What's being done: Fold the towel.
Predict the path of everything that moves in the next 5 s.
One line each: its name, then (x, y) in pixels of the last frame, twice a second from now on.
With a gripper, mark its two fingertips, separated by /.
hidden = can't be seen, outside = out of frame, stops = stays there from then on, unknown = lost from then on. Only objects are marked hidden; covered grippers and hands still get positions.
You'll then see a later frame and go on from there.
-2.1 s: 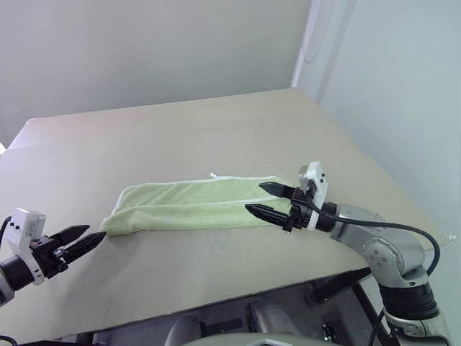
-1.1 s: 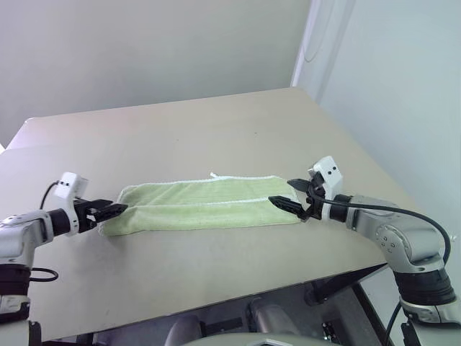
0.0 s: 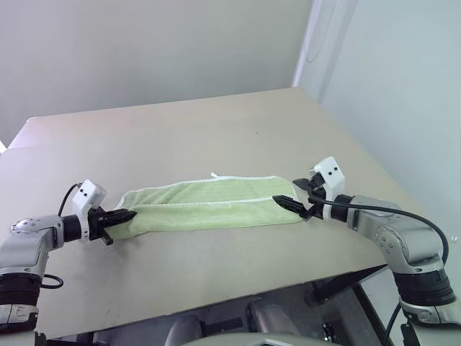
light green towel: (203, 205) (203, 206) (203, 206) (202, 205) (202, 206) (204, 197) (207, 154) (207, 112) (208, 159) (207, 188) (203, 195)
left gripper: (130, 210)/(137, 213) (126, 215)/(140, 224) (127, 214)/(134, 218) (123, 208)/(130, 211) (125, 213)/(133, 216) (124, 199)/(131, 202) (123, 135)/(129, 136) (117, 84)/(121, 86) (120, 153)/(126, 154) (121, 188)/(127, 190) (120, 188)/(126, 191)
right gripper: (292, 181)/(272, 197) (289, 183)/(269, 198) (289, 183)/(269, 198) (290, 188)/(271, 202) (292, 195)/(276, 205) (288, 183)/(283, 186) (301, 118)/(297, 120) (302, 81)/(299, 83) (298, 137)/(293, 139) (296, 168)/(290, 171) (297, 172)/(291, 175)

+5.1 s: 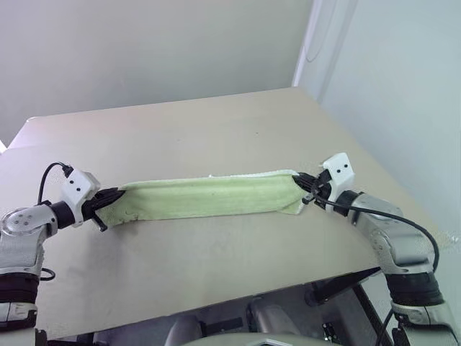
left gripper: (120, 188)/(126, 191) (119, 186)/(129, 193) (118, 184)/(133, 196) (114, 184)/(133, 199) (110, 185)/(130, 202) (118, 187)/(136, 205) (140, 195)/(155, 215) (145, 197)/(160, 216) (139, 194)/(154, 214) (135, 190)/(151, 208) (136, 185)/(152, 204)
right gripper: (297, 173)/(292, 176) (289, 174)/(284, 178) (285, 176)/(280, 181) (281, 171)/(275, 175) (277, 163)/(272, 163) (276, 196)/(271, 189) (275, 212)/(270, 197) (272, 211)/(265, 191) (280, 199)/(275, 191) (286, 192)/(282, 189) (268, 192)/(263, 191)

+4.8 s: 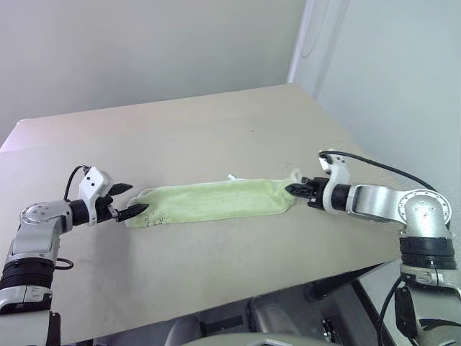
light green towel: (212, 200) (205, 197) (197, 200) (197, 201) (197, 202) (197, 202) (197, 202) (198, 201) (199, 201) (174, 197) (196, 197)
left gripper: (133, 187)/(150, 205) (139, 183)/(156, 202) (142, 182)/(158, 201) (143, 183)/(159, 202) (139, 183)/(157, 200) (124, 190)/(140, 197) (135, 201)/(140, 199) (149, 206)/(155, 204) (151, 212)/(155, 211) (120, 200)/(125, 199) (178, 190)/(182, 189)
right gripper: (289, 190)/(285, 188) (236, 195)/(231, 195) (219, 205)/(215, 206) (227, 185)/(213, 193) (233, 179)/(214, 194) (232, 176)/(213, 194) (234, 167)/(215, 181) (241, 168)/(221, 180) (245, 169)/(223, 181) (247, 177)/(228, 190) (251, 181)/(231, 195)

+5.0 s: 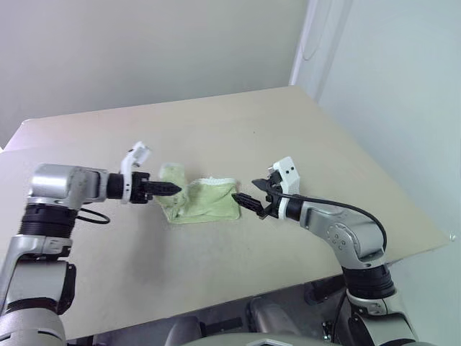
light green towel: (196, 197) (207, 197) (210, 197) (211, 195) (212, 195) (212, 197) stops
left gripper: (178, 190)/(182, 189) (214, 192)/(218, 191) (228, 199)/(233, 199) (200, 165)/(210, 174) (186, 158)/(198, 172) (191, 173)/(201, 188) (196, 188)/(205, 204) (169, 183)/(179, 202) (166, 194)/(176, 215) (166, 207)/(175, 231) (169, 206)/(179, 231)
right gripper: (251, 181)/(231, 195) (264, 183)/(243, 195) (271, 184)/(249, 194) (271, 158)/(247, 166) (257, 150)/(234, 158) (245, 163)/(223, 174) (232, 177)/(212, 190) (220, 183)/(206, 208) (219, 187)/(209, 215) (218, 190)/(213, 221) (214, 190)/(212, 221)

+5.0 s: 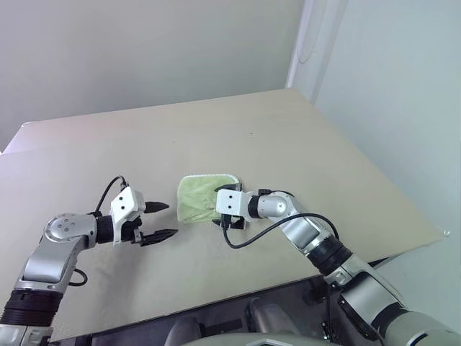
light green towel: (210, 198) (210, 198) (211, 192) (229, 167) (265, 160) (297, 168) (298, 172) (298, 173) (294, 174) stops
left gripper: (169, 206)/(179, 231) (174, 200)/(183, 225) (173, 197)/(182, 222) (176, 197)/(185, 221) (179, 196)/(188, 220) (179, 195)/(188, 218) (179, 194)/(188, 216) (181, 188)/(190, 211) (181, 183)/(190, 207) (178, 178)/(189, 201) (179, 178)/(190, 200)
right gripper: (214, 190)/(212, 221) (212, 189)/(211, 218) (220, 195)/(220, 201) (241, 164)/(237, 167) (275, 158)/(270, 161) (307, 162)/(298, 167) (319, 145)/(299, 152) (310, 153)/(291, 161) (295, 161)/(282, 172) (291, 157)/(274, 168) (290, 149)/(269, 159)

